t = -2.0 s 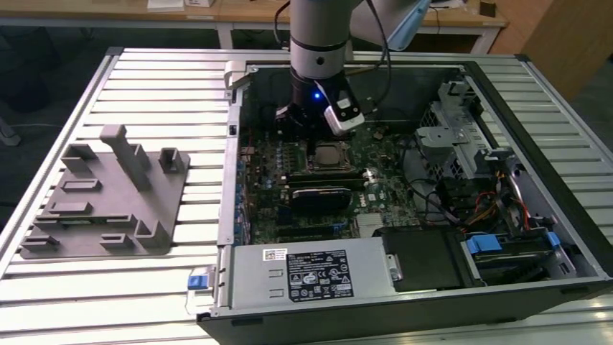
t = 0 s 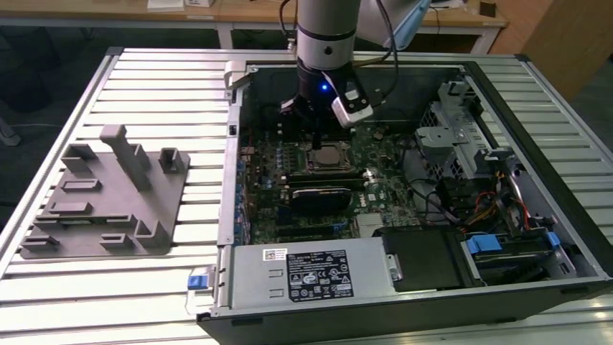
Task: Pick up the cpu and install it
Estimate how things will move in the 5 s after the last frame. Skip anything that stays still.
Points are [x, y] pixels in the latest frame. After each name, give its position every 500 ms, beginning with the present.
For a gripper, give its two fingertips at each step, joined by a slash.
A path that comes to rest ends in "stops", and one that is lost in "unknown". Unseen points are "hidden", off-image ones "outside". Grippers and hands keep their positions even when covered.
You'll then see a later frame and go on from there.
gripper: [315, 146]/[315, 146] [321, 146]/[321, 146] [328, 146]/[327, 146] [331, 146]/[330, 146] [331, 144]/[331, 144] [331, 141]/[331, 141] [331, 141]/[331, 141] [331, 141]/[331, 141] [331, 141]/[331, 141] [327, 141]/[326, 141] [319, 142]/[318, 142]

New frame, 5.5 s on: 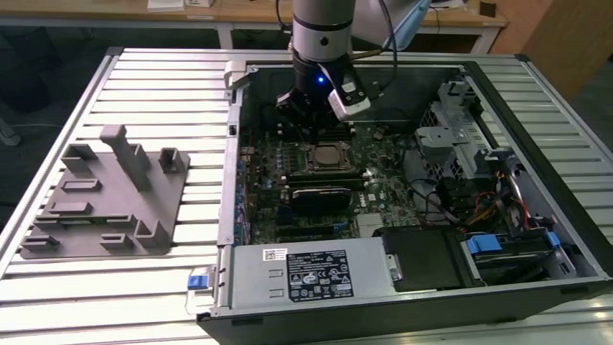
gripper: [313, 142]/[313, 142] [307, 142]/[306, 142] [301, 142]/[301, 142] [295, 142]/[295, 142] [293, 142]/[293, 142] [293, 141]/[293, 141] [293, 138]/[293, 138] [293, 136]/[293, 136] stops

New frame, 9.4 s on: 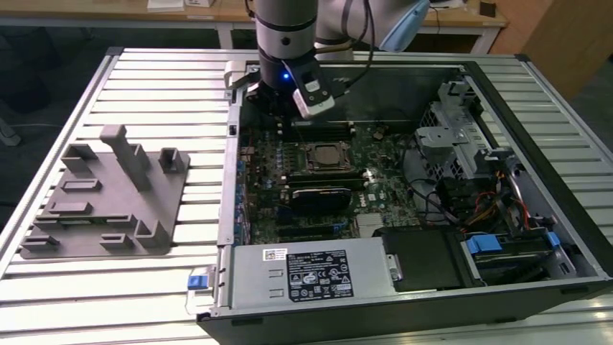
metal CPU socket lever: [299, 133] [299, 133] [299, 133] [300, 132] [303, 131] [307, 130] [315, 133] [322, 135] stops
gripper: [287, 127]/[286, 127] [286, 125]/[286, 125] [286, 123]/[286, 123] [288, 123]/[288, 123] [294, 123]/[294, 123] [301, 123]/[300, 123] [305, 123]/[305, 123] [307, 123]/[307, 123] stops

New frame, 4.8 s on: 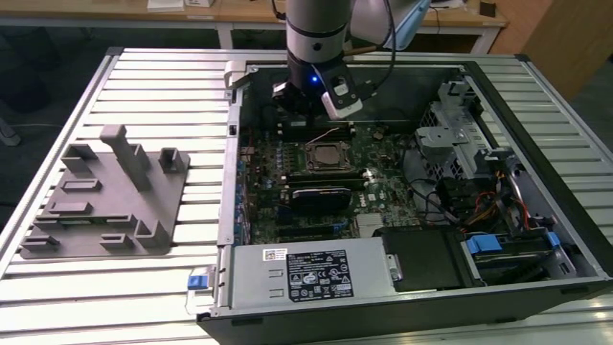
gripper: [310, 125]/[309, 125] [312, 125]/[311, 125] [314, 126]/[313, 126] [316, 127]/[315, 127] [318, 128]/[317, 128] [319, 129]/[319, 129] [320, 130]/[320, 130] stops

